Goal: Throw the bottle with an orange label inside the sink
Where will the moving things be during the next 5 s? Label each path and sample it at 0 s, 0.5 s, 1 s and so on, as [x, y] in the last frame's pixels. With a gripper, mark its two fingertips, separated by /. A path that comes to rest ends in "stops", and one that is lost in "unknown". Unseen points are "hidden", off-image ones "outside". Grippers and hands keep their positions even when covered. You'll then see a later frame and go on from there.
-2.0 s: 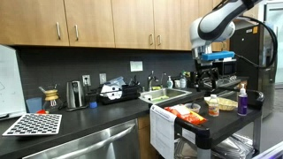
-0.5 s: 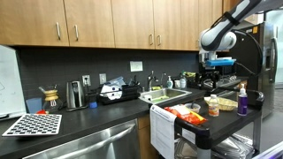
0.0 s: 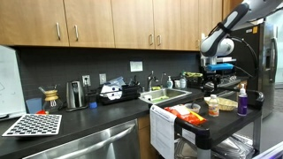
bottle with orange label: [214, 106] [214, 106] [214, 106] [214, 106] [214, 106] [213, 106] [212, 104] [214, 100] [219, 96] [226, 92] [219, 88]
gripper: [215, 91]/[203, 92] [219, 91]/[208, 93] [220, 92]/[209, 94] [220, 95]/[210, 97] [217, 98]/[212, 99] [216, 98]/[212, 99] [215, 96]/[211, 97] [216, 90]/[212, 91] [216, 86]/[212, 87] [225, 83]/[222, 84] [217, 79]/[214, 80]

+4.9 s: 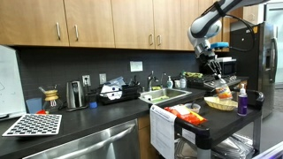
bottle with orange label: [222, 88] [198, 84] [204, 86] [220, 86] [211, 84] [192, 80] [183, 78] [185, 81] [193, 85] [194, 85] [180, 86]
gripper: [220, 79]/[217, 80] [199, 76]/[196, 77] [206, 78]/[202, 79] [222, 76]/[219, 78] [210, 76]/[205, 76] [195, 72]/[191, 73] [188, 71]/[185, 72] [188, 74]/[184, 75] [196, 77]/[192, 78] [197, 76]/[193, 77] [182, 79]/[179, 80]

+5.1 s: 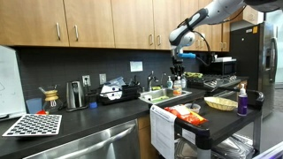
bottle with orange label: [177, 87] [173, 85] [186, 84] [185, 83] [173, 82] [162, 80] hidden hidden hidden hidden hidden
gripper: [181, 79]/[177, 80] [176, 77]/[173, 78] [188, 78]/[184, 79] [194, 73]/[190, 74] [178, 71]/[174, 71] [163, 50]/[158, 51] [152, 52]/[144, 53] [154, 62]/[146, 63] [162, 63]/[152, 65] [170, 67]/[160, 70] [184, 71]/[173, 73]

